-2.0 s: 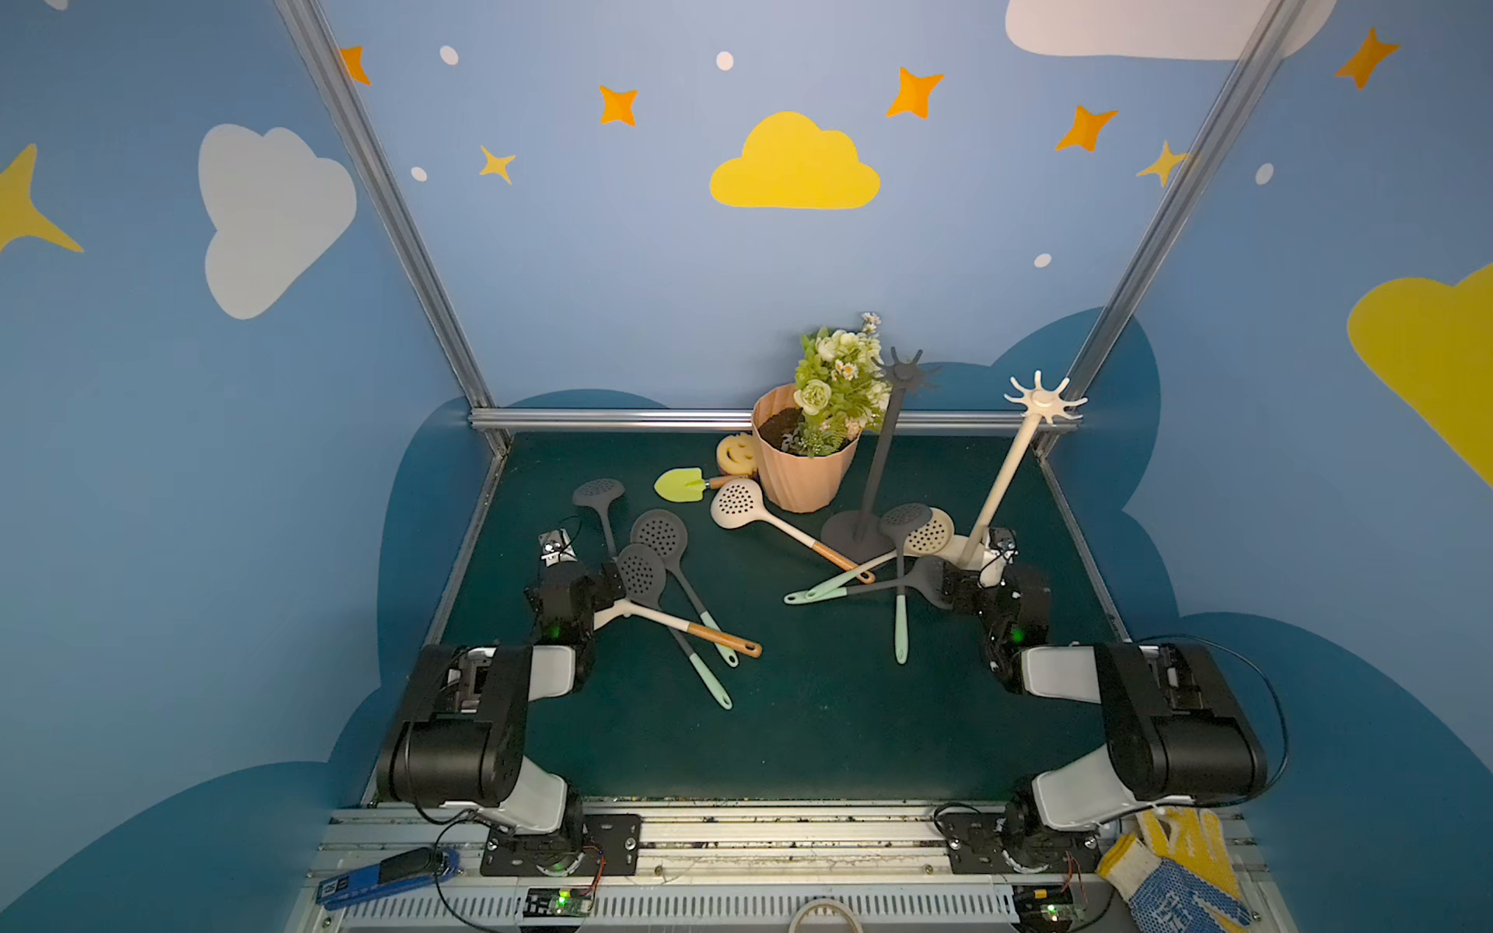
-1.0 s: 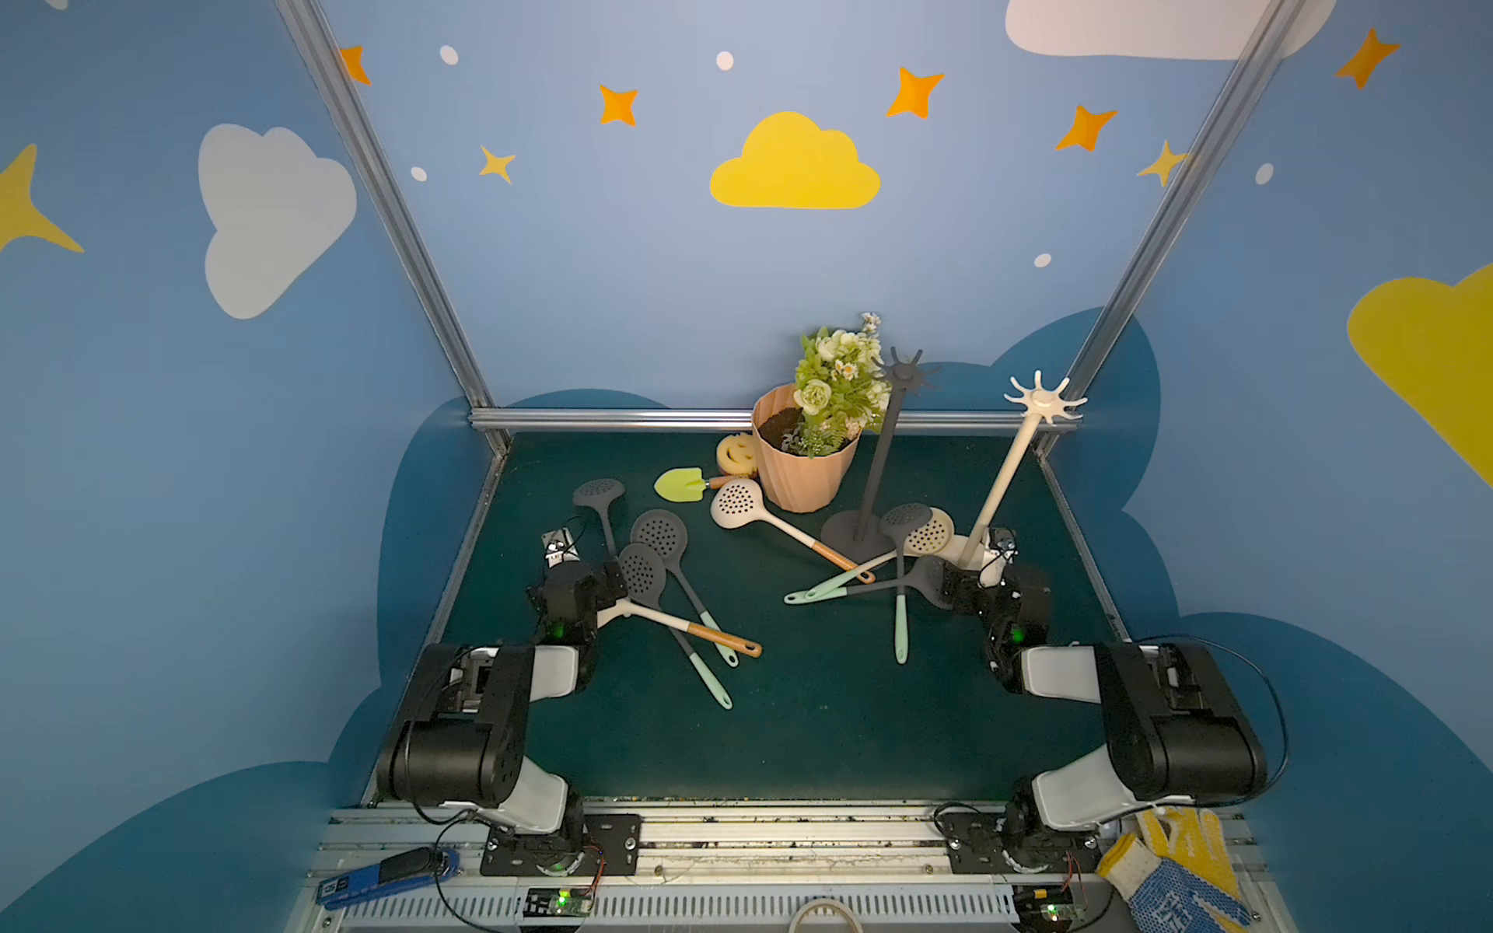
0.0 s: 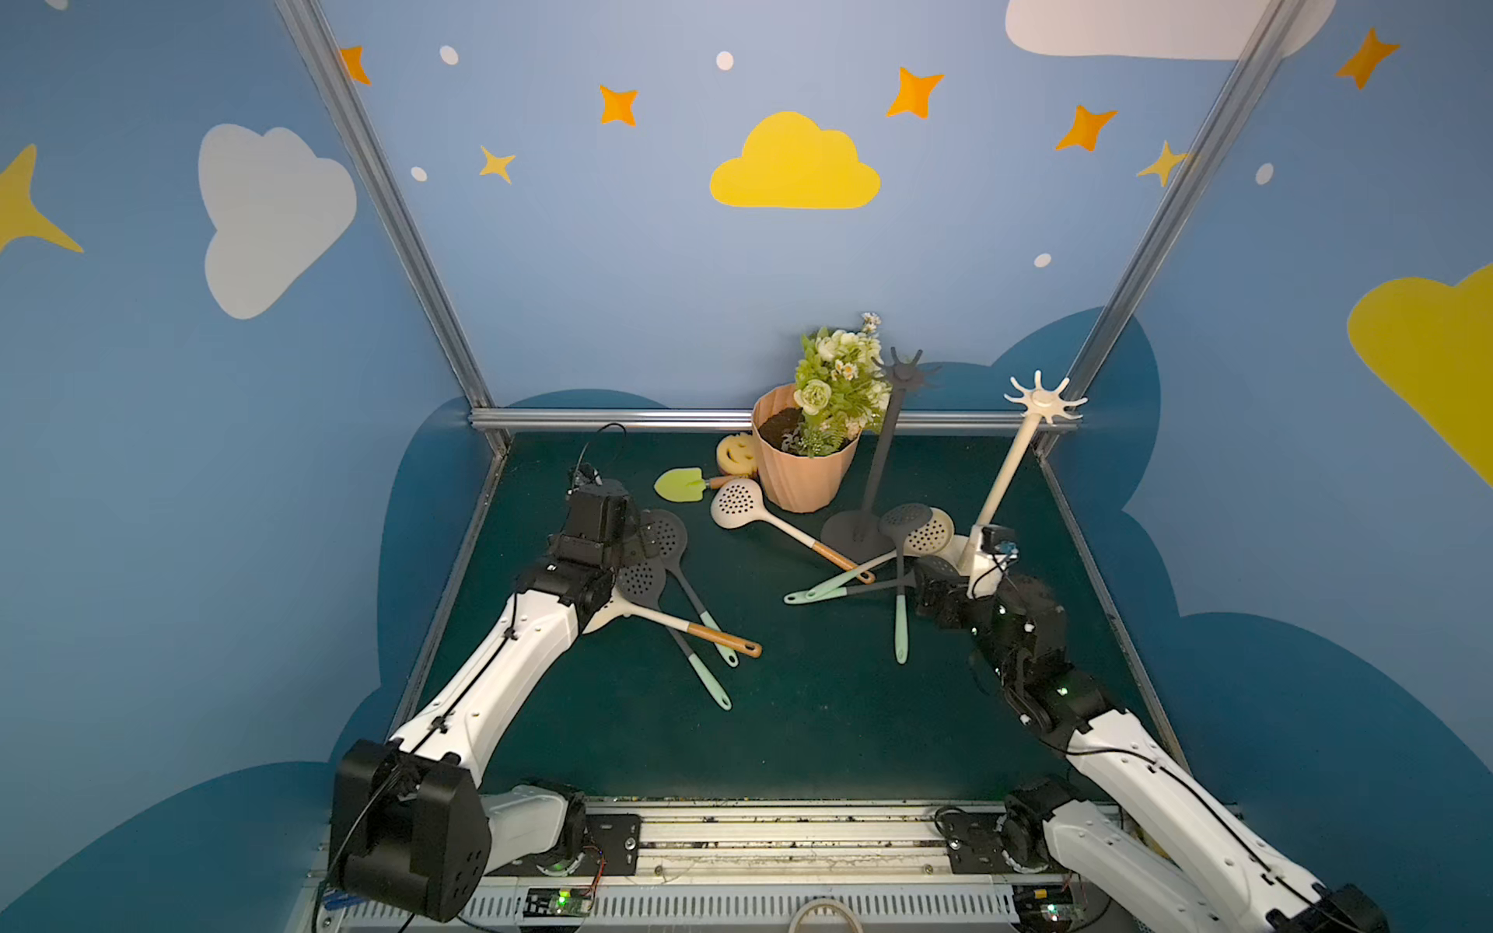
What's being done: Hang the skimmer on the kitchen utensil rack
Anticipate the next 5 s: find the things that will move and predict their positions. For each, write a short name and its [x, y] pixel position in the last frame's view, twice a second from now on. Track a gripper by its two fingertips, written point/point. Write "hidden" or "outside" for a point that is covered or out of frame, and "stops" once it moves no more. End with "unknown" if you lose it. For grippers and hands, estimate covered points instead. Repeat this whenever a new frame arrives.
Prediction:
cream skimmer with wooden handle: [656, 618] [656, 618] [656, 618] [656, 618] [656, 618] [653, 620] [652, 622] [676, 633] [695, 640] [702, 636] [705, 632]
left gripper: [620, 534]/[649, 543] [659, 563]/[674, 581] [698, 592]/[700, 618] [637, 553]/[646, 578] [637, 550]/[646, 576] [640, 552]/[649, 578] [646, 553]/[654, 578] [673, 580]/[672, 609] [698, 618]/[686, 652] [704, 648]/[693, 680] [711, 646]/[705, 673]
right gripper: [917, 604]/[933, 583] [883, 634]/[889, 611] [849, 665]/[844, 639] [779, 700]/[772, 672] [754, 662]/[758, 637] [754, 655]/[757, 638] [757, 648]/[759, 636] [782, 653]/[785, 641] [798, 660]/[800, 648] [798, 653]/[800, 642] [797, 649]/[799, 635]

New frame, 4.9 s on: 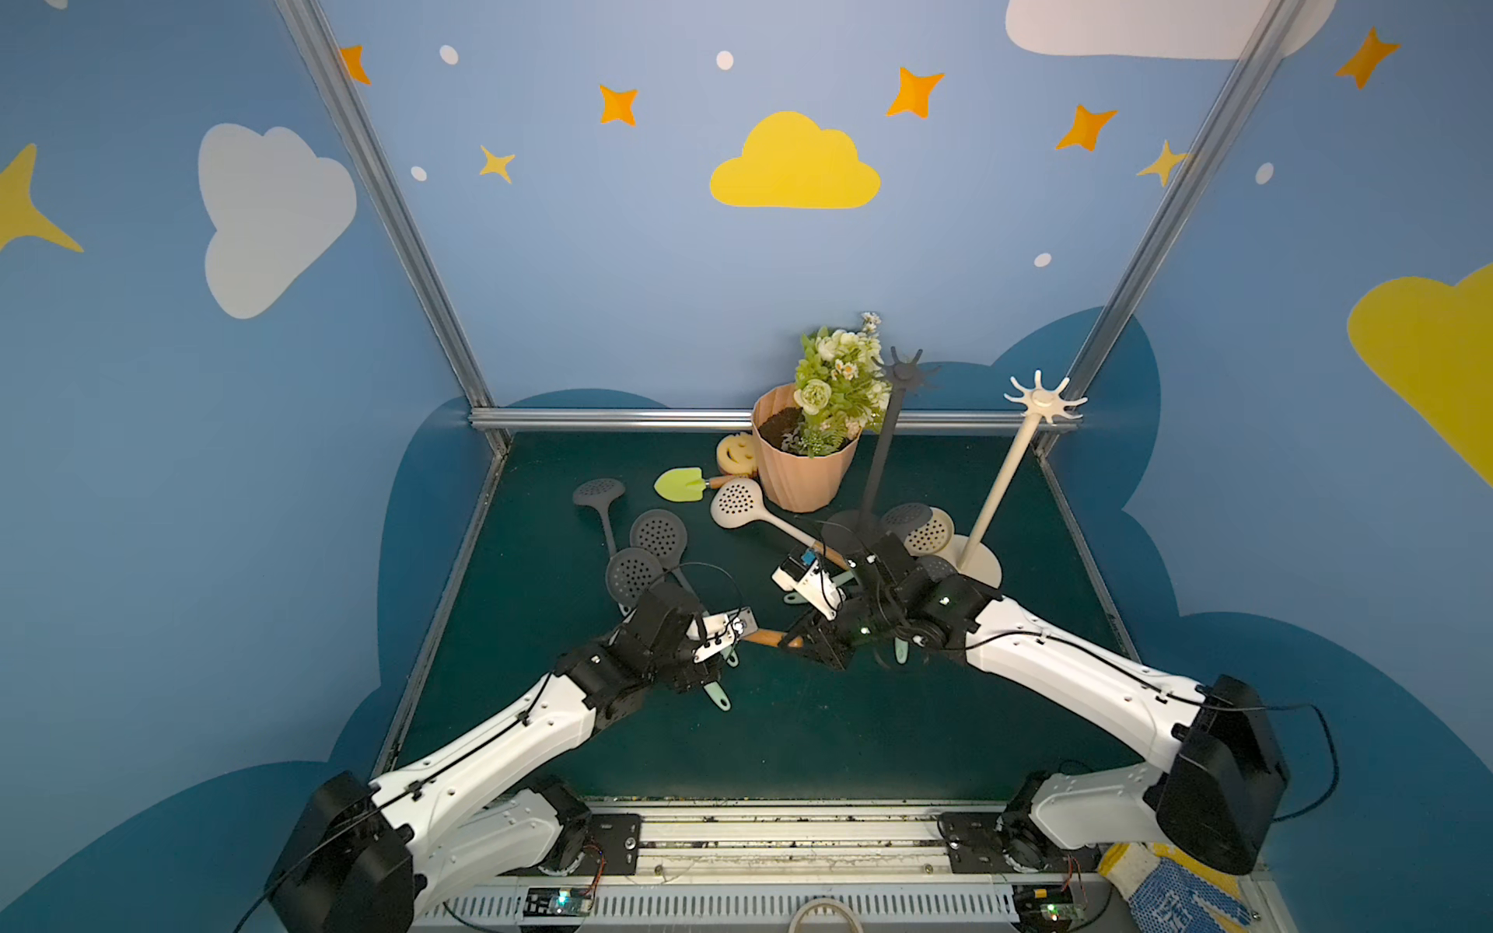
cream skimmer with wooden handle: [705, 632] [702, 629] [693, 626] [719, 630] [743, 643] [753, 642] [772, 630] [862, 595] [911, 592] [896, 620] [880, 638]
left gripper: [712, 648]/[705, 676] [706, 632]/[702, 651] [694, 613]/[693, 626] [714, 600]/[714, 611] [736, 605]/[736, 617] [746, 602]/[746, 618] [750, 592]/[748, 614] [749, 584]/[740, 611] [753, 585]/[743, 613] [822, 551]/[818, 580] [875, 526]/[874, 555]
right gripper: [798, 648]/[800, 637] [793, 644]/[797, 613] [791, 609]/[805, 568] [778, 615]/[789, 576] [745, 636]/[751, 597] [737, 633]/[741, 604] [759, 617]/[761, 603] [856, 585]/[865, 576] [906, 581]/[918, 571] [889, 604]/[900, 596] [871, 620]/[882, 613]

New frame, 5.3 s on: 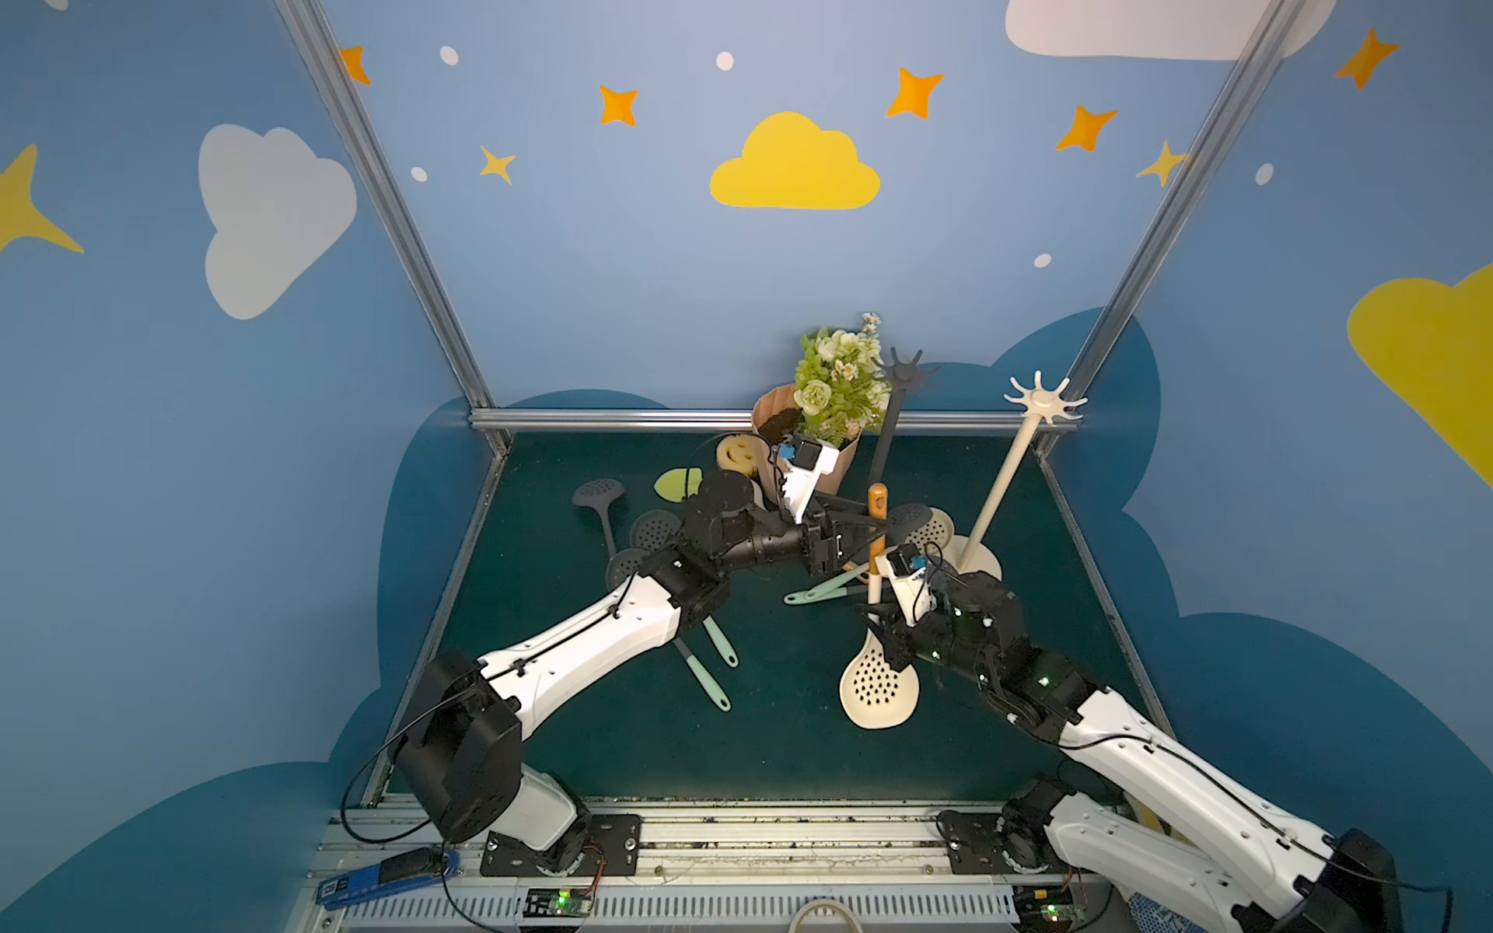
cream skimmer with wooden handle: [877, 637] [869, 627] [861, 627] [844, 620] [840, 613] [874, 578] [908, 543] [936, 513] [946, 497] [954, 484] [955, 480]
left gripper: [882, 525]/[880, 550] [876, 522]/[876, 538] [867, 517]/[867, 531] [865, 510]/[865, 525] [865, 514]/[865, 531] [825, 531]/[822, 552] [785, 548]/[778, 573] [756, 559]/[746, 587] stops
right gripper: [868, 620]/[880, 611] [859, 613]/[871, 603] [850, 614]/[862, 604] [840, 596]/[849, 585] [837, 586]/[847, 577] [870, 562]/[881, 555] [902, 538]/[915, 534] [928, 516]/[942, 514] [936, 502]/[950, 500] [942, 491]/[956, 489] [943, 487]/[957, 485]

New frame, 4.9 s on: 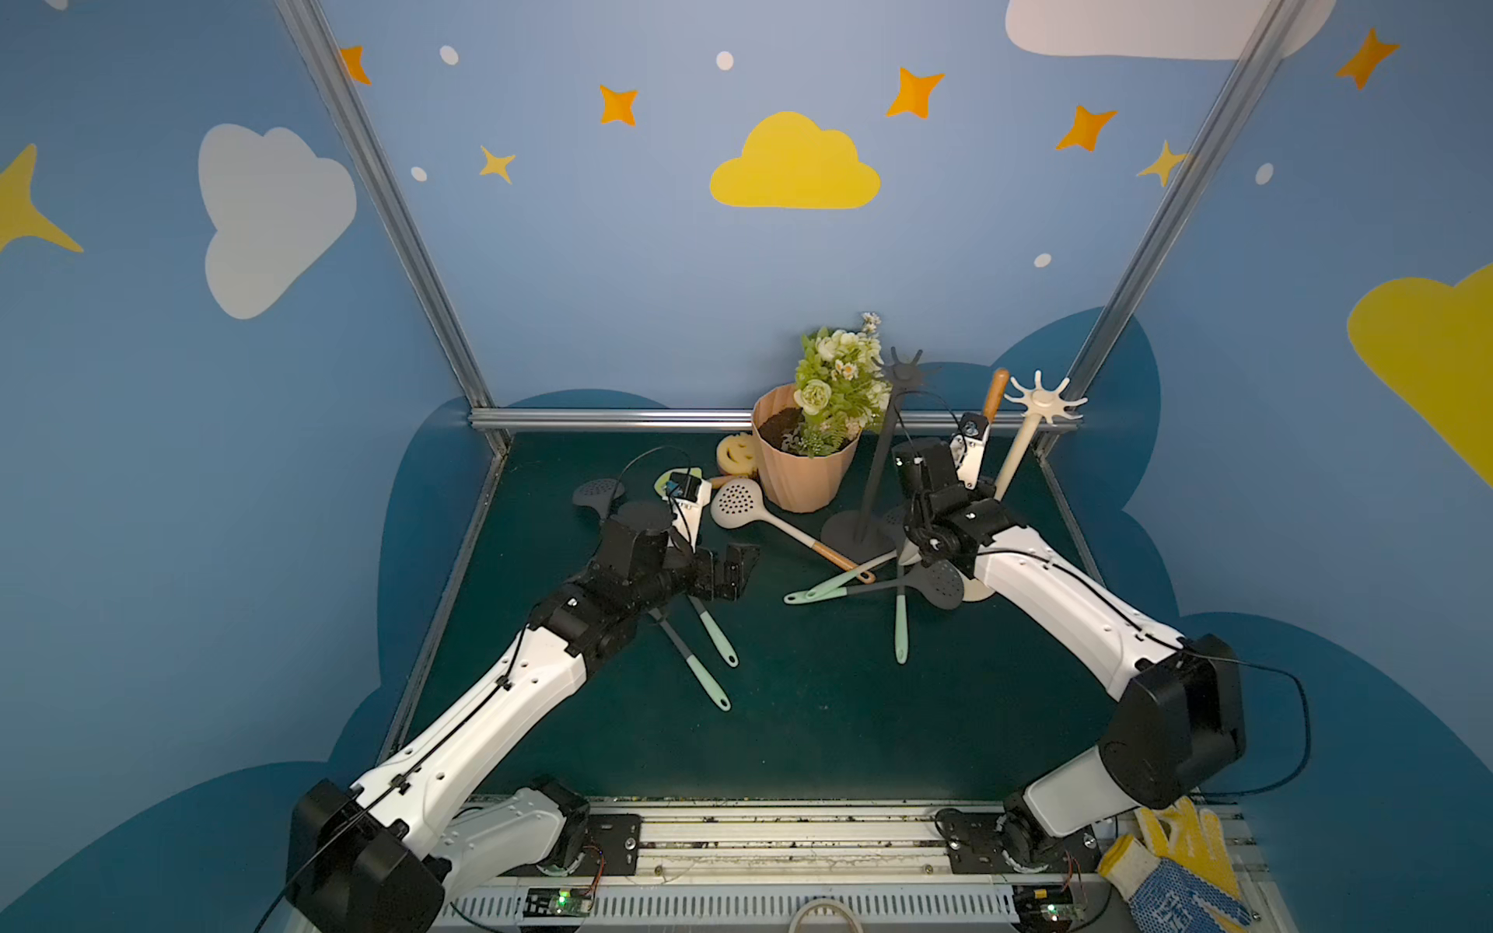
right gripper: [942, 487]/[956, 485] [945, 485]/[959, 483] [945, 480]/[959, 478] [945, 478]/[959, 476] [942, 471]/[956, 471] [940, 462]/[954, 464] [943, 463]/[957, 466] [946, 468]/[963, 469] [949, 478]/[974, 477] [951, 488]/[985, 484] [920, 546]/[954, 537]

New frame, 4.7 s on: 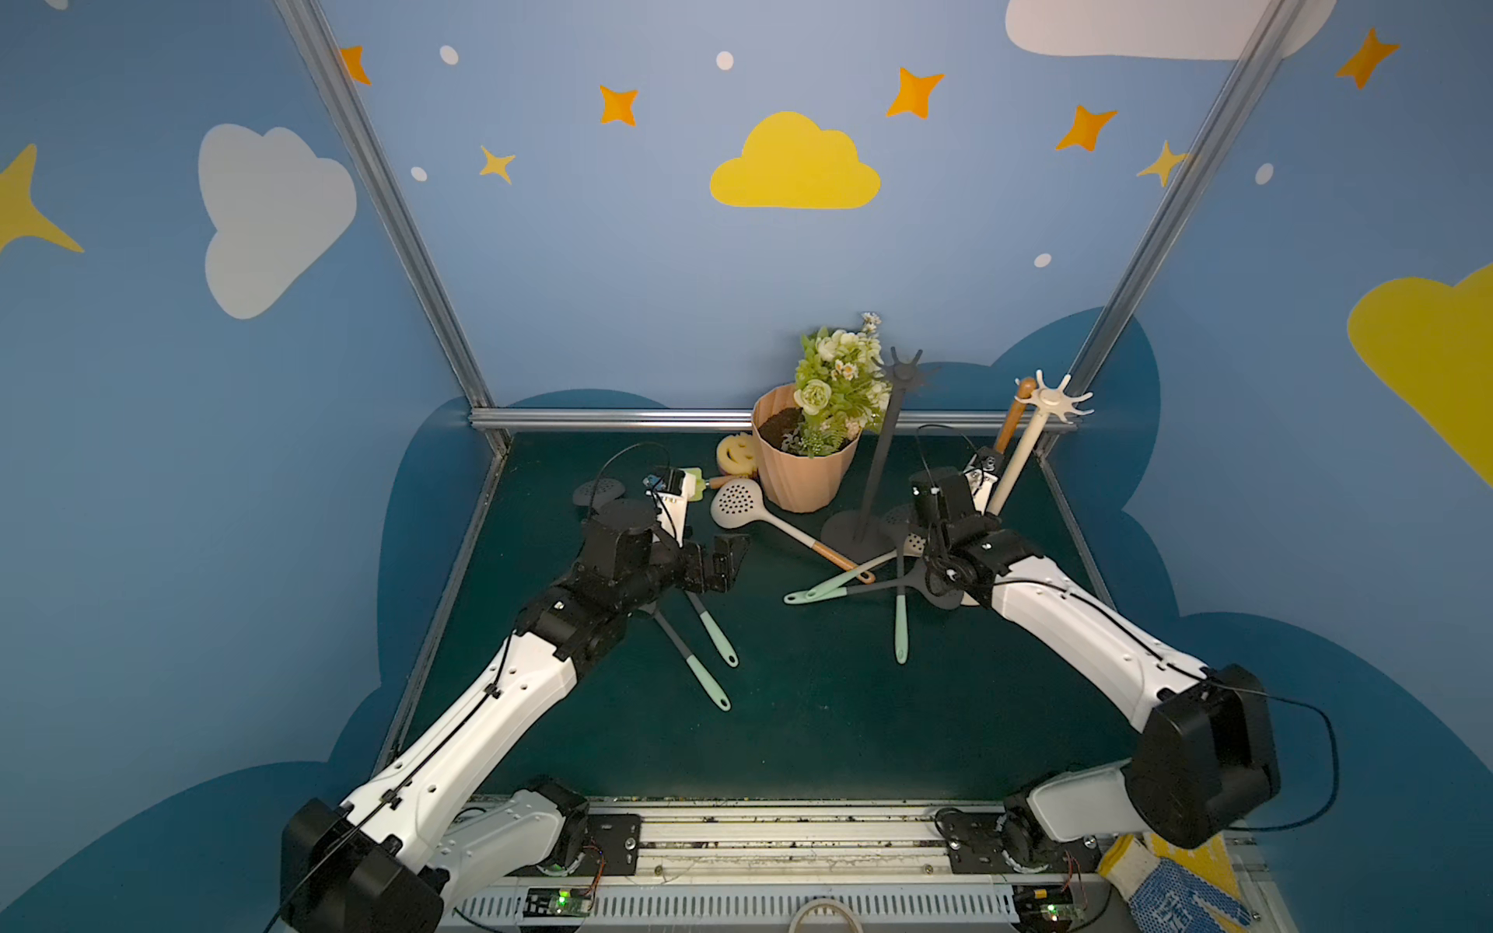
grey skimmer with mint handle: [903, 567] [903, 567] [903, 567] [903, 567] [903, 567] [902, 569] [895, 577] [889, 586] [884, 594] stops
grey skimmer with mint handle: [891, 585] [891, 585] [891, 585] [891, 585] [891, 585] [890, 587] [885, 592] [879, 597] [875, 604] stops
right gripper: [942, 506]/[980, 499] [905, 572]/[937, 563] [876, 625]/[903, 614] [882, 625]/[906, 618] [888, 625]/[908, 622] [893, 627]/[910, 627] [893, 634]/[909, 634] [893, 642]/[908, 641] [893, 651]/[907, 648] stops

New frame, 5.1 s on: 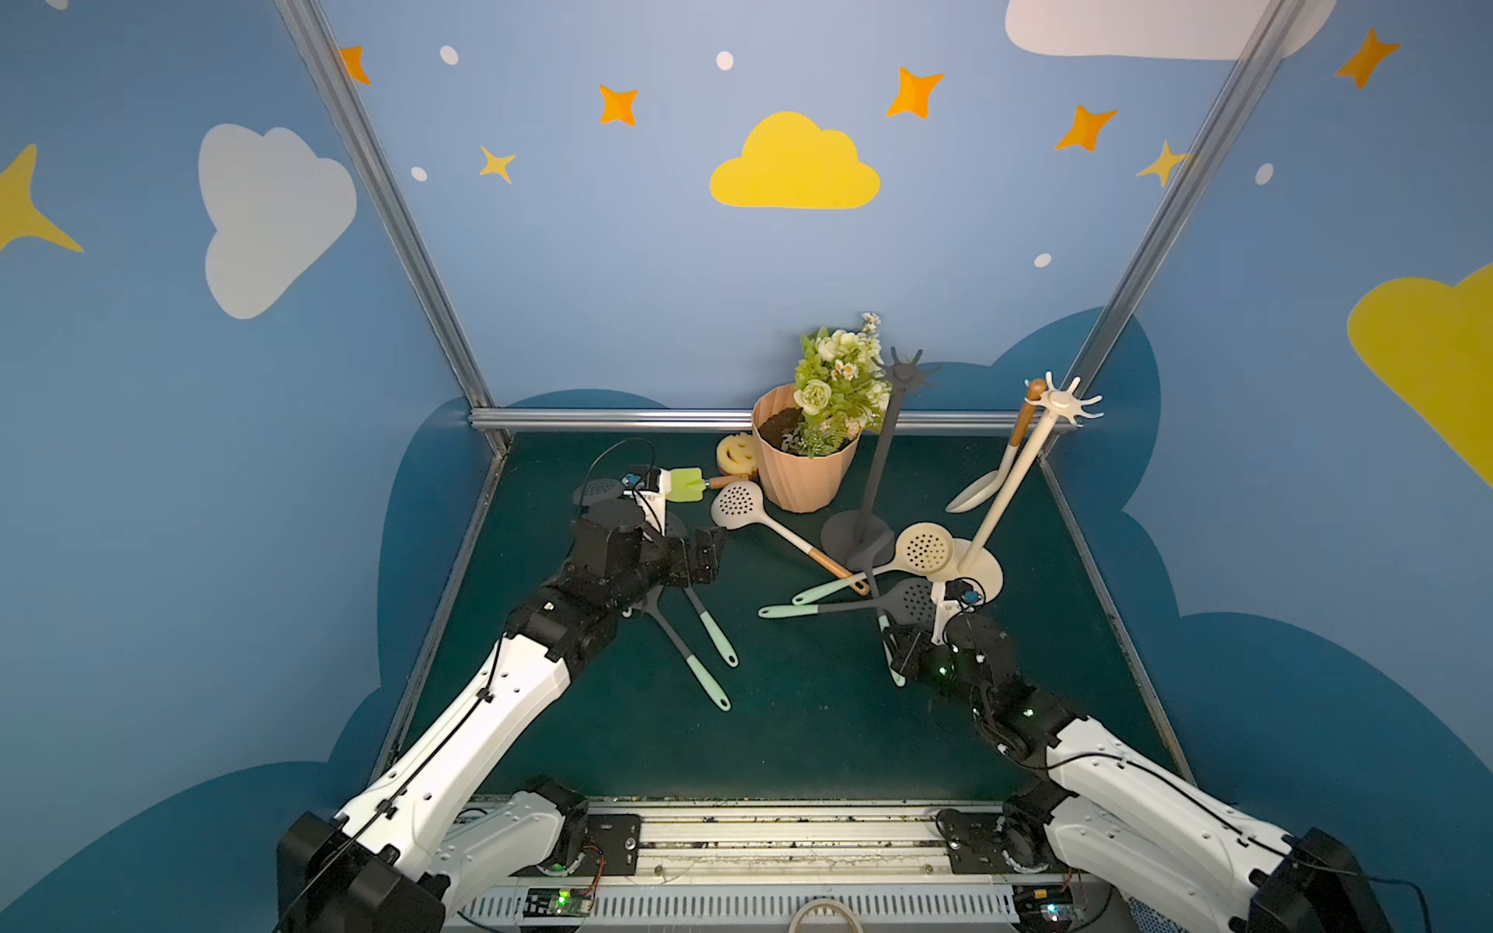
grey skimmer with mint handle: [875, 590] [858, 590] [828, 578] [793, 612] [781, 623] stops
grey skimmer with mint handle: [865, 606] [854, 606] [831, 595] [837, 621] [837, 613] [837, 619] [838, 627] [839, 623] [836, 613] [851, 613] [829, 622]
left gripper: [719, 541]/[714, 574] [719, 539]/[714, 571] [709, 536]/[707, 567] [707, 535]/[705, 565] [709, 536]/[707, 567] [696, 531]/[696, 561] [684, 523]/[684, 554] [676, 518]/[679, 548] [673, 516]/[677, 546] [674, 518]/[681, 548] [720, 530]/[711, 566]
right gripper: [887, 653]/[898, 648] [877, 658]/[889, 653] [851, 648]/[868, 639] [843, 647]/[864, 632] [831, 646]/[851, 625] [810, 652]/[822, 623] [797, 650]/[806, 625] [799, 634]/[804, 620] [816, 618]/[823, 605] [844, 616]/[854, 606] [820, 607]/[829, 598]

